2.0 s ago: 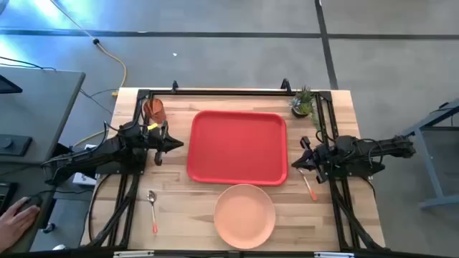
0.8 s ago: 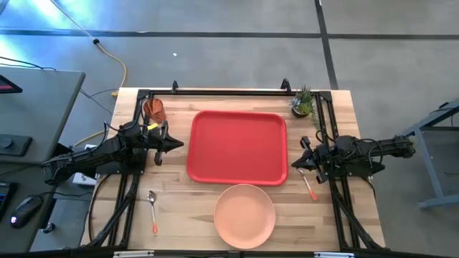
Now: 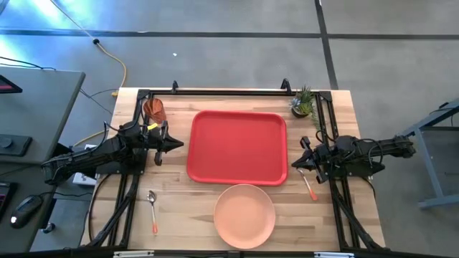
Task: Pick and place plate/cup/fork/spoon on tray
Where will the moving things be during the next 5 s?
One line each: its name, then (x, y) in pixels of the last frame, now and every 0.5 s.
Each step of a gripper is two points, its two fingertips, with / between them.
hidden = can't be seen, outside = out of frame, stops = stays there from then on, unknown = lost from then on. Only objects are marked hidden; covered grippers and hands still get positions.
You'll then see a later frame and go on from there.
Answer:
robot's left gripper: (184, 144)/(184, 145) (184, 144)/(184, 145) (184, 134)/(184, 134) (177, 115)/(177, 115) (177, 105)/(177, 105) (189, 86)/(189, 86) (171, 81)/(175, 82) (180, 93)/(185, 94) (207, 148)/(210, 152) (217, 174)/(221, 177) (221, 177)/(226, 180)
robot's right gripper: (292, 166)/(292, 166) (292, 166)/(292, 166) (292, 166)/(292, 166) (298, 124)/(298, 124) (305, 113)/(305, 113) (302, 92)/(302, 92) (280, 110)/(280, 110) (271, 117)/(271, 117) (279, 112)/(279, 112) (276, 112)/(276, 112) (271, 127)/(271, 127)

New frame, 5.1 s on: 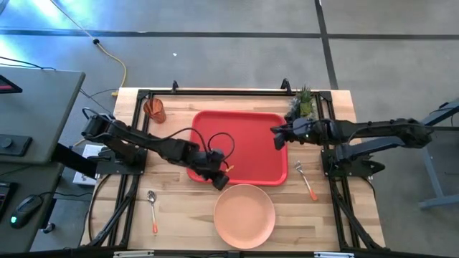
peach round plate: (245, 216) (245, 217) (245, 217) (244, 217) (245, 205) (248, 156) (246, 149) stops
robot's left gripper: (222, 179)/(225, 183) (222, 190)/(226, 194) (220, 194)/(224, 198) (220, 202)/(221, 203) (226, 185)/(226, 185) (225, 134)/(225, 134) (224, 138)/(224, 138) (220, 135)/(223, 137) (216, 114)/(220, 118) (194, 83)/(199, 86) (174, 86)/(178, 88)
robot's right gripper: (270, 130)/(270, 130) (271, 157)/(271, 157) (266, 169)/(267, 167) (260, 172)/(263, 170) (260, 172)/(261, 171) (269, 144)/(270, 142) (271, 134)/(272, 132) (275, 114)/(277, 112) (276, 104)/(278, 103) (276, 95)/(278, 94) (274, 96)/(275, 96)

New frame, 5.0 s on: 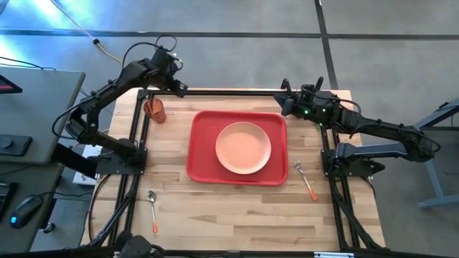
robot's left gripper: (174, 86)/(178, 88) (155, 88)/(161, 90) (160, 90)/(165, 93) (161, 103)/(166, 106) (156, 111)/(162, 113) (160, 111)/(164, 111) (160, 110)/(164, 110) (159, 107)/(162, 108) (158, 100)/(161, 101) (160, 103)/(163, 104) (156, 103)/(159, 104)
robot's right gripper: (274, 96)/(275, 96) (277, 95)/(279, 95) (276, 98)/(279, 97) (268, 105)/(271, 104) (262, 106)/(264, 105) (263, 105)/(265, 104) (261, 107)/(263, 106) stops

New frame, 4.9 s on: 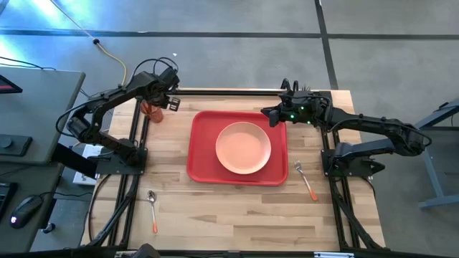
translucent red cup: (152, 110) (151, 110) (154, 110) (190, 106) (246, 108) (253, 107) (259, 106) (266, 105) (271, 106) (277, 107) (279, 110)
robot's left gripper: (157, 103)/(160, 104) (156, 105)/(159, 106) (160, 109)/(161, 110) (193, 116)/(193, 116) (243, 117)/(243, 118) (253, 111)/(253, 111) (261, 109)/(261, 109) (266, 114)/(266, 115) (267, 118)/(266, 119) (260, 112)/(261, 119) (242, 89)/(246, 97)
robot's right gripper: (261, 111)/(263, 110) (262, 109)/(264, 108) (260, 114)/(262, 113) (258, 112)/(259, 111) (278, 110)/(284, 107) (268, 101)/(273, 96) (261, 105)/(267, 98) (269, 103)/(273, 98) (271, 104)/(272, 104) (282, 103)/(282, 102) (282, 110)/(282, 110)

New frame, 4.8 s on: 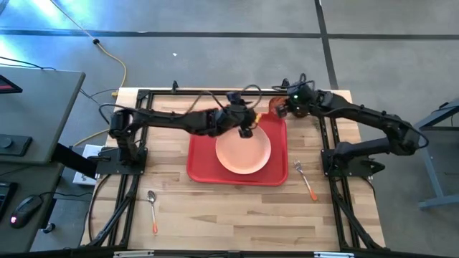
translucent red cup: (280, 107) (278, 114) (276, 120) stops
fork with orange handle: (306, 181) (306, 181) (306, 181) (306, 181) (306, 181) (306, 180) (308, 180) (309, 180) (301, 174) (290, 147) (280, 129)
robot's left gripper: (252, 101)/(255, 110) (223, 81)/(228, 88) (215, 79)/(220, 86) (211, 87)/(216, 93) (215, 96)/(219, 102) (217, 94)/(219, 100) (219, 97)/(221, 104) (214, 97)/(216, 104) (213, 86)/(215, 93) (228, 82)/(230, 89) (257, 105)/(256, 114)
robot's right gripper: (284, 103)/(284, 103) (285, 115)/(285, 115) (283, 116)/(285, 116) (282, 105)/(288, 104) (283, 146)/(288, 143) (303, 175)/(309, 173) (304, 177)/(309, 176) (307, 176)/(307, 176) (298, 171)/(299, 171) (293, 137)/(293, 137) (277, 124)/(277, 124)

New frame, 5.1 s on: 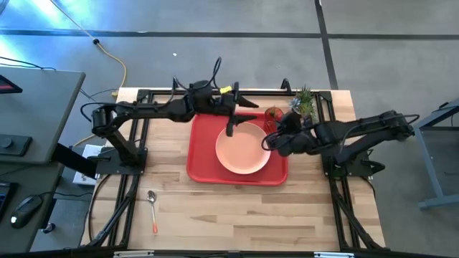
fork with orange handle: (278, 126) (271, 116) (267, 113) (266, 113) (266, 113) (263, 113) (258, 114) stops
robot's left gripper: (259, 107)/(258, 117) (263, 98)/(265, 108) (263, 97)/(265, 107) (263, 98)/(265, 108) (263, 102)/(265, 112) (264, 104)/(266, 113) (262, 104)/(264, 113) (262, 105)/(264, 114) (261, 107)/(263, 115) (258, 100)/(260, 109) (252, 89)/(255, 98)
robot's right gripper: (276, 123)/(276, 123) (266, 111)/(266, 111) (263, 111)/(263, 111) (263, 111)/(263, 111) (263, 110)/(263, 110) (262, 113)/(262, 113) (254, 115)/(254, 115) (253, 115)/(253, 115) (255, 113)/(255, 113) (258, 109)/(258, 109) (250, 108)/(250, 108)

